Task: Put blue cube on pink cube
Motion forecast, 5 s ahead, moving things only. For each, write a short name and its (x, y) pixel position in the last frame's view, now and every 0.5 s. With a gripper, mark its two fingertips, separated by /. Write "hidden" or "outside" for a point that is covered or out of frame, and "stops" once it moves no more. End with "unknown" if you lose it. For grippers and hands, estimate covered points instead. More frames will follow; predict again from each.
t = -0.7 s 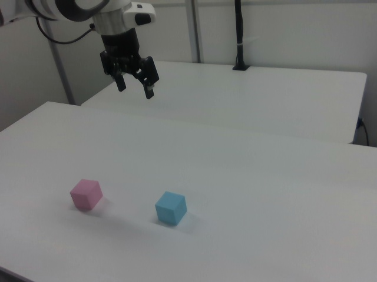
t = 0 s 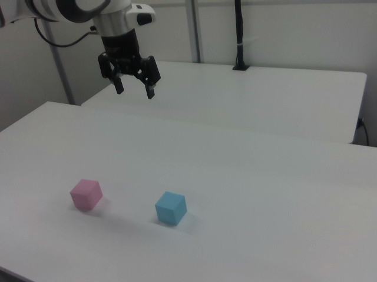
gripper: (151, 97)/(123, 93) (149, 100)/(121, 96) (150, 101)/(121, 97) (153, 101)/(125, 99) (152, 108)/(123, 104) (157, 110)/(126, 107) (152, 132)/(122, 127) (166, 160)/(138, 155) (175, 179)/(148, 174) (183, 198)/(157, 192) (184, 206)/(160, 201)

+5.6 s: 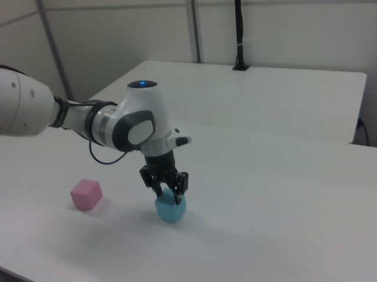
blue cube: (170, 205) (131, 184) (102, 173) (87, 177) (79, 179) (81, 180) (82, 180) stops
gripper: (179, 204)/(163, 200) (147, 179)/(130, 176) (102, 169)/(88, 167) (83, 175)/(70, 173) (84, 176)/(70, 174) (87, 176)/(74, 174) (88, 178)/(75, 176) (92, 176)/(70, 173) (91, 175)/(69, 172) (108, 139)/(88, 135) (147, 106)/(124, 101)

